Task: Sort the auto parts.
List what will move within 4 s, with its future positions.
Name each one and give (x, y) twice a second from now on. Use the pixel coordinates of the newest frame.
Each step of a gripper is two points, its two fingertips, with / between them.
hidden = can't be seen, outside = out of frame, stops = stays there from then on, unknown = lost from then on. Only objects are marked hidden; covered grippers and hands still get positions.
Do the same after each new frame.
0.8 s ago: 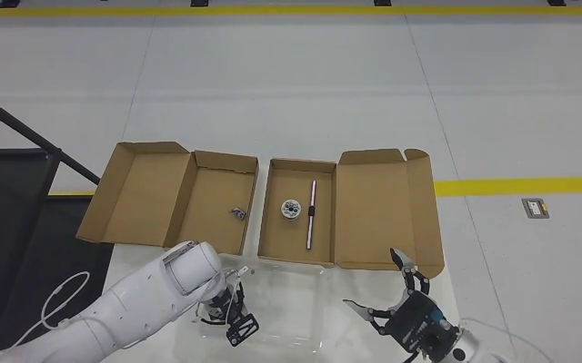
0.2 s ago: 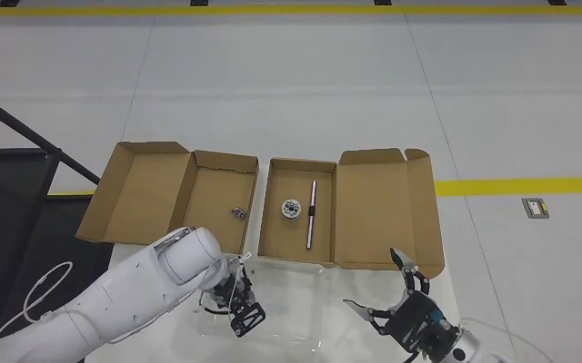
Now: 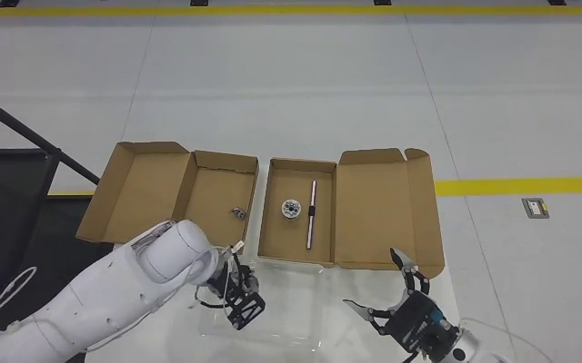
round metal flange: (249, 284) (234, 266) (219, 238) (211, 228) (204, 226) stops
robot's left gripper: (255, 288)/(248, 294) (240, 267)/(234, 274) (224, 235)/(221, 243) (209, 217)/(209, 226) (208, 220)/(208, 228) (207, 220)/(208, 228) (208, 206)/(210, 226) (208, 180)/(214, 203) (187, 179)/(205, 223)

